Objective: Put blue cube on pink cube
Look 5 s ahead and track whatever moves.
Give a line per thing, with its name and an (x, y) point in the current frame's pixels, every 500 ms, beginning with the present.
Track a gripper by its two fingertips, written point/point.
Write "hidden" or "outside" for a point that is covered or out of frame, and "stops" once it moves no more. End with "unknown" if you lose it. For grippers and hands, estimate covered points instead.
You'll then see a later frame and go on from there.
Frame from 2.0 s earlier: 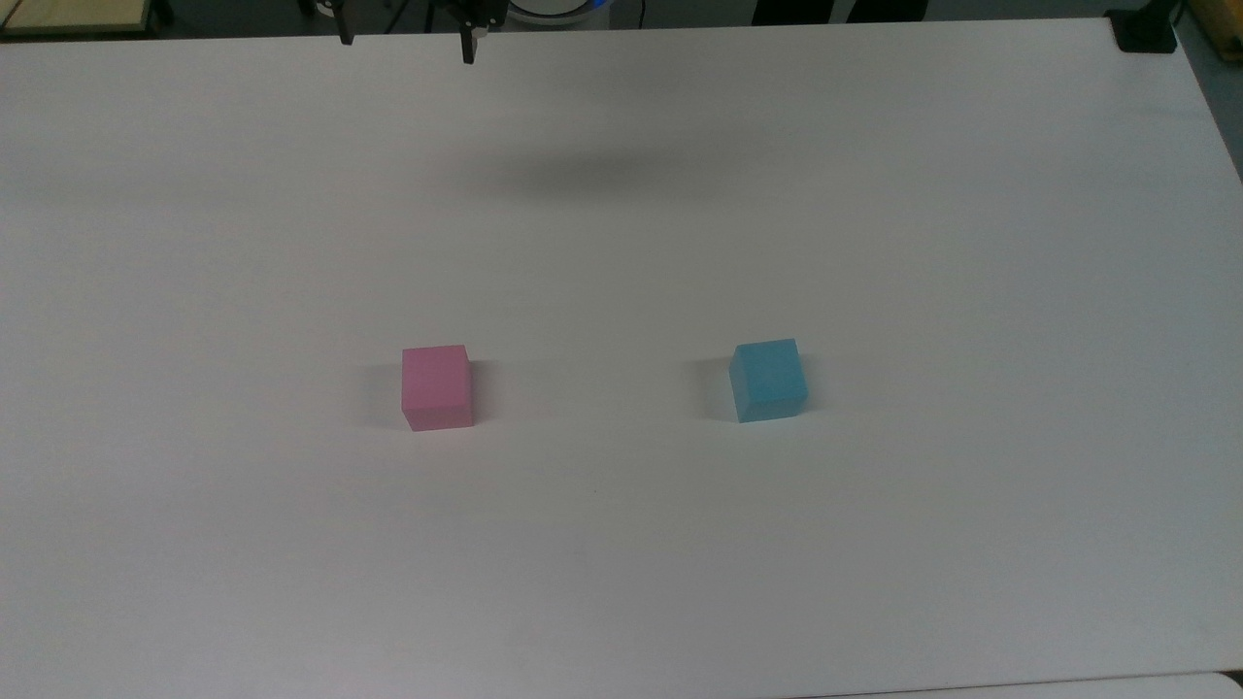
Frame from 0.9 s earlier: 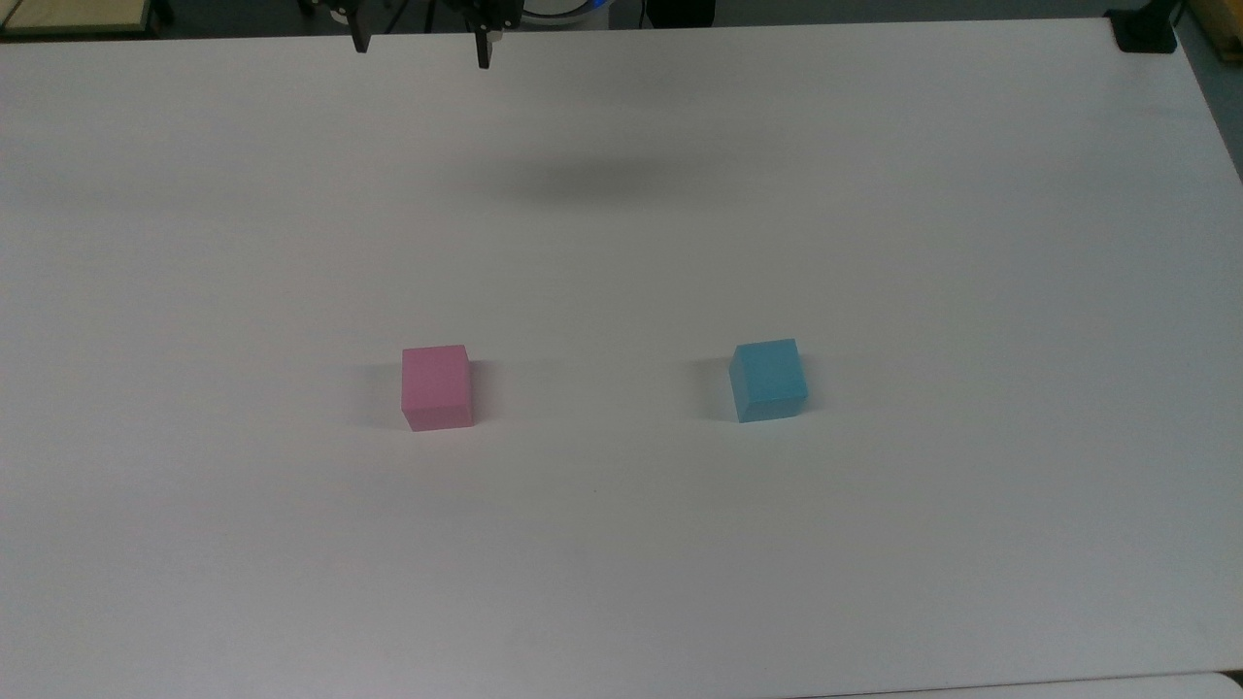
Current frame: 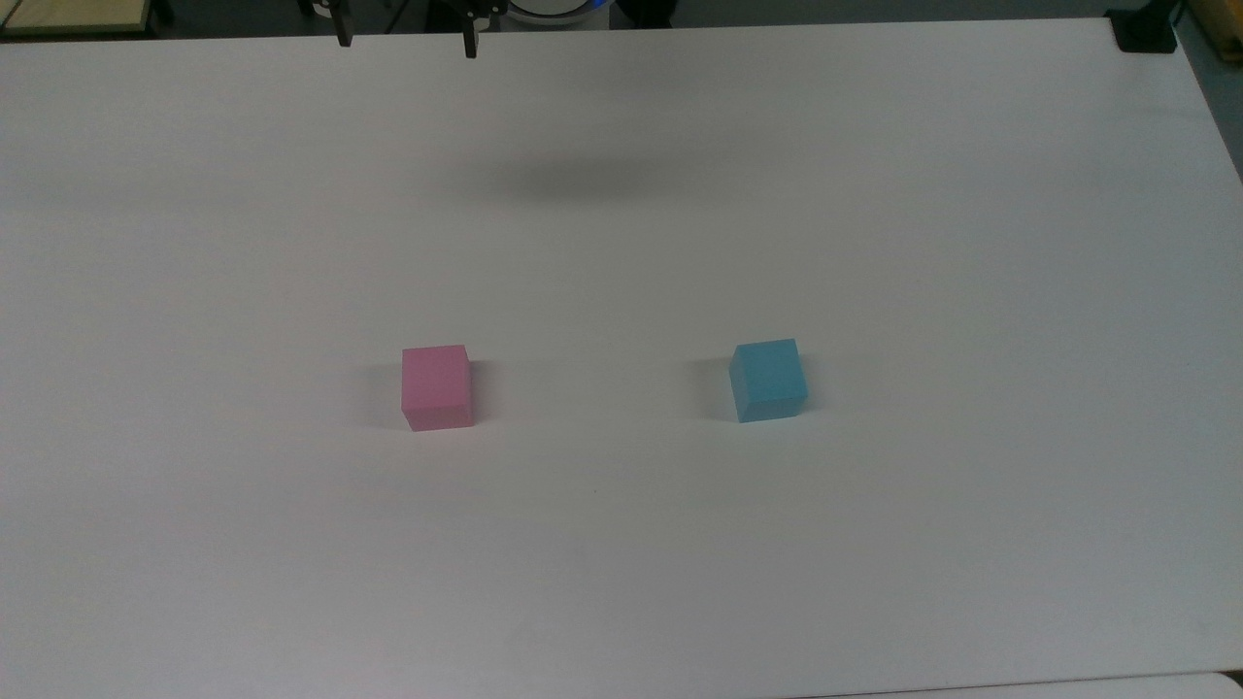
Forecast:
black robot gripper: (346, 45)/(472, 56) (349, 43)/(474, 58) (357, 45)/(479, 62) (359, 45)/(481, 62) (367, 48)/(489, 65) (431, 93)/(552, 104) (569, 219)/(683, 225) (641, 272)/(748, 278) (681, 307)/(781, 318) (705, 341)/(802, 352) (721, 345)/(815, 357)

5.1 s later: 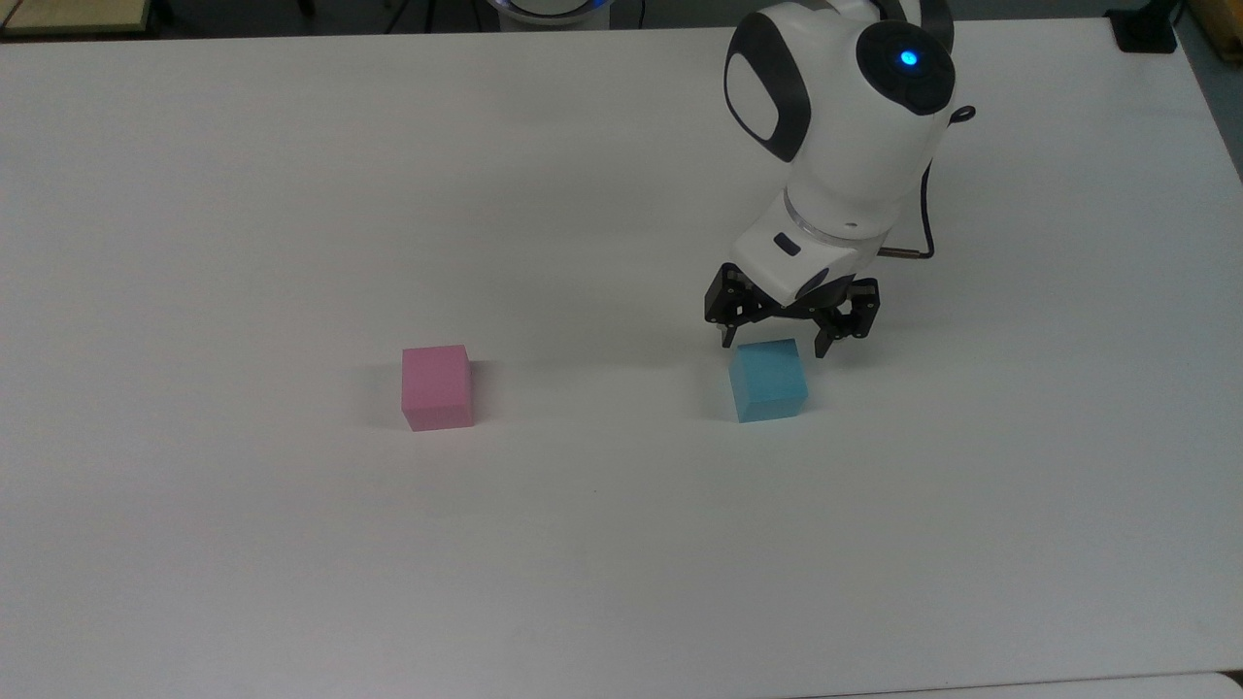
blue cube: (767, 381) (767, 381) (771, 381) (768, 380) (722, 353) (612, 293) (524, 255) (484, 269) (462, 295) (434, 327) (429, 348)
black robot gripper: (724, 346)/(818, 357) (717, 361)/(806, 374) (736, 371)/(803, 369) (735, 367)/(802, 365) (688, 339)/(759, 337) (573, 279)/(649, 275) (481, 245)/(559, 238) (440, 258)/(519, 253) (418, 282)/(496, 281) (392, 315)/(467, 315) (389, 336)/(460, 336)

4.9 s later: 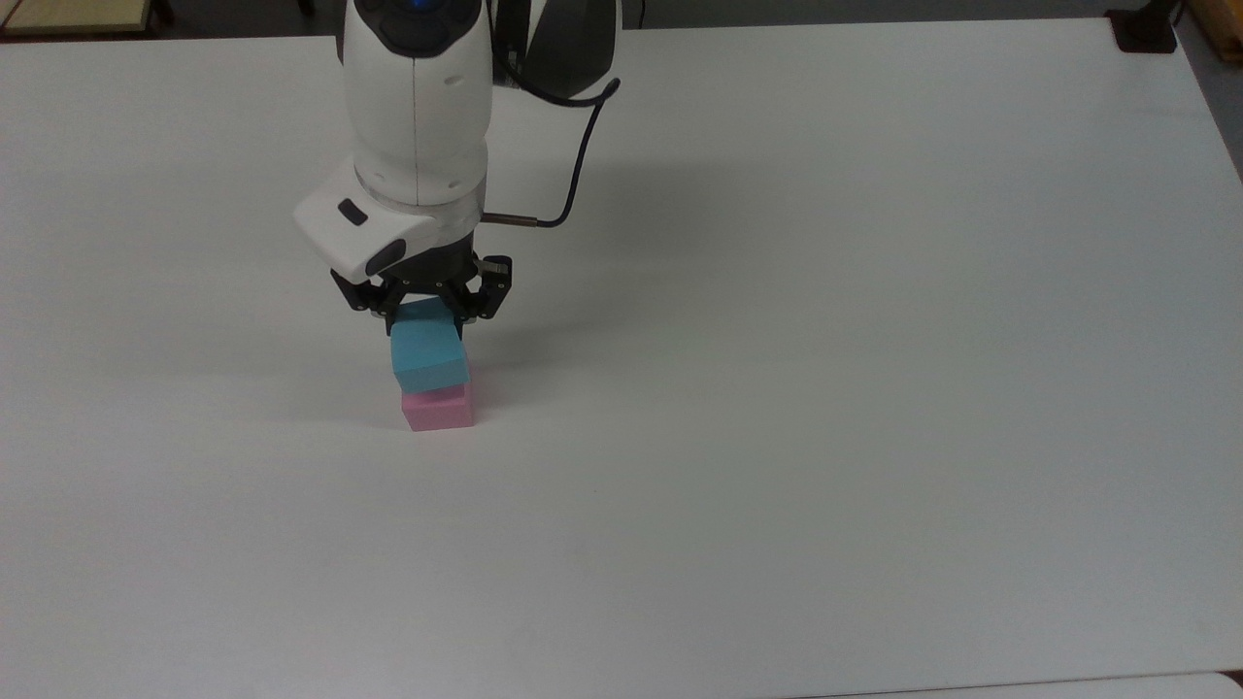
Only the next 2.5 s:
black robot gripper: (388, 334)/(460, 334) (390, 347)/(460, 345) (377, 348)/(469, 358) (354, 301)/(461, 319) (332, 163)/(451, 188) outside

